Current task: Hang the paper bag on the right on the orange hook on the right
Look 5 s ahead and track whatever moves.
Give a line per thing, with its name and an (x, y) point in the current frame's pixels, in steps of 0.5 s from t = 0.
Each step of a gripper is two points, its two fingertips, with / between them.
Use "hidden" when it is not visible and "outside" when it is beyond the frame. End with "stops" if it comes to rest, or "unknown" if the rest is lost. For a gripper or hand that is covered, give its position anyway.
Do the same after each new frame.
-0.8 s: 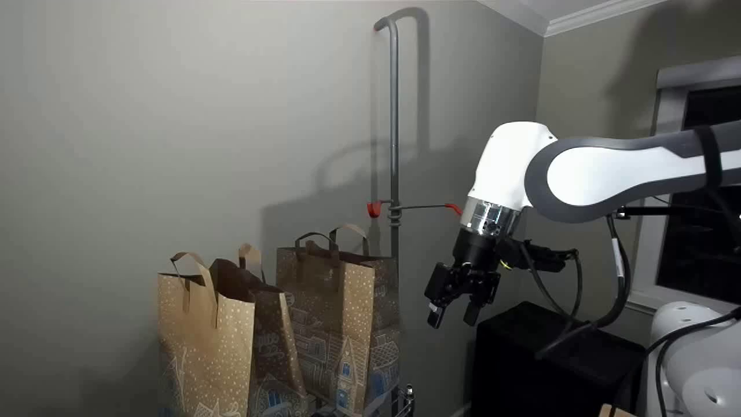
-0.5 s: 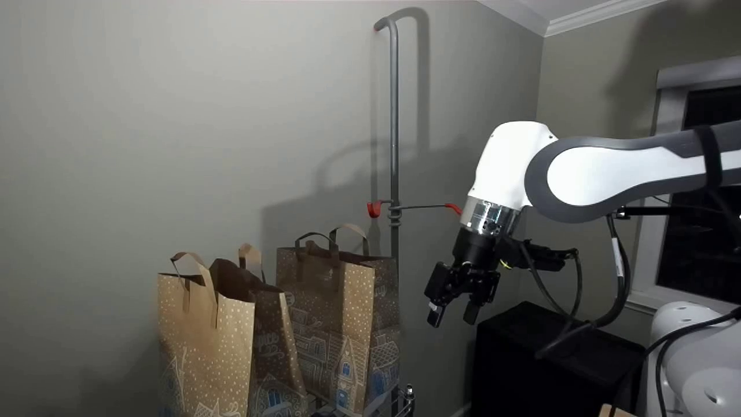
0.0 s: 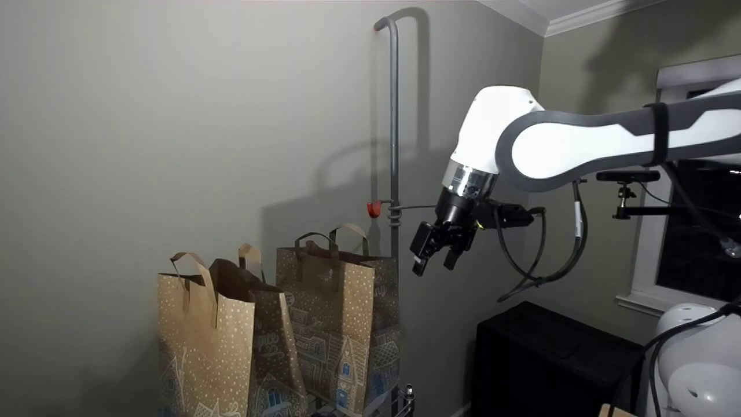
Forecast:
gripper: (447, 268)/(418, 273) (402, 251)/(380, 262) (385, 243)/(363, 255) (386, 242)/(364, 252) (371, 231)/(351, 240) (352, 234)/(332, 241) (350, 230)/(328, 229) (343, 235)/(320, 231) (337, 243)/(313, 240) (336, 246)/(322, 249) (330, 246)/(327, 247)

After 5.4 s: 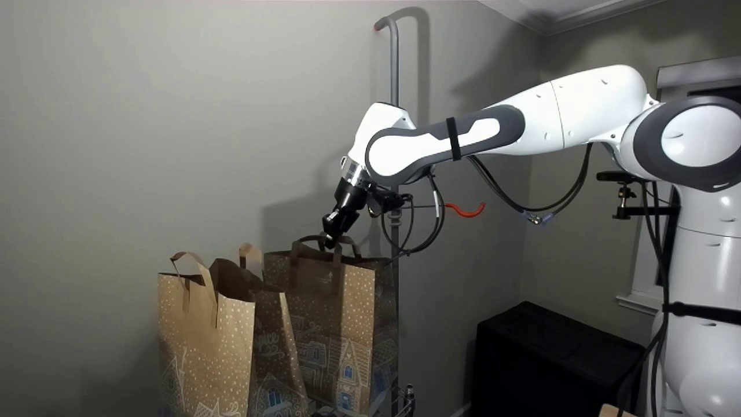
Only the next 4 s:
brown paper bag with house print: (332, 331) (345, 309) (358, 287) (367, 274) (370, 273) (377, 275) (386, 282) (384, 288) (382, 295)
gripper: (330, 247)/(329, 247) (333, 222)/(332, 223) (353, 198)/(352, 199) (365, 195)/(364, 195) (371, 193)/(370, 194) (378, 199)/(377, 199) (378, 206)/(377, 206) (383, 201)/(375, 205) (388, 193)/(373, 199)

